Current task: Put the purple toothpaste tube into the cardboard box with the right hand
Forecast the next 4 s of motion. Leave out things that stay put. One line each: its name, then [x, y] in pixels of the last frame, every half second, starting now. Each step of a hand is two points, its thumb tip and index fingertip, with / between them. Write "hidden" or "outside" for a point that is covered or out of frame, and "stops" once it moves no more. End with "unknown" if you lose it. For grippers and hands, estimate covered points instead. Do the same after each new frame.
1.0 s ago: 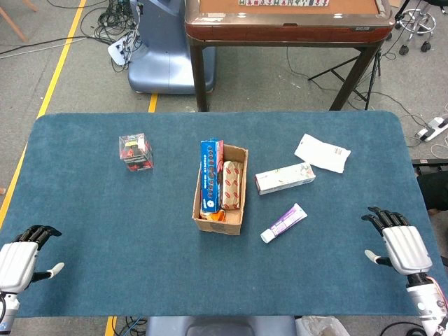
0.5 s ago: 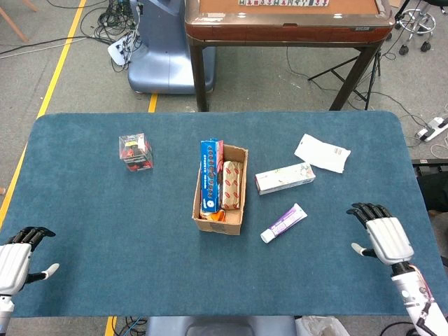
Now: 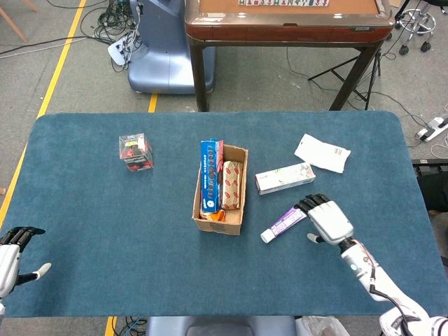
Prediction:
purple toothpaste tube: [284, 223] [284, 223] [284, 223] [282, 219] [274, 206] [253, 181] [232, 183] [234, 200] [234, 200]
left robot hand: [50, 265]/[45, 232] [43, 263]/[37, 230] [42, 264]/[35, 231] [41, 265]/[34, 232] [42, 265]/[35, 232] [43, 265]/[36, 232] [43, 265]/[36, 232] [43, 265]/[36, 232] [46, 267]/[40, 233]
right robot hand: [308, 235]/[294, 207] [285, 239]/[268, 215] [276, 234]/[265, 220] [272, 230]/[263, 218] [265, 218]/[255, 205] [245, 198]/[229, 186] [226, 200]/[208, 197] [230, 208]/[207, 190] [283, 195]/[267, 174]

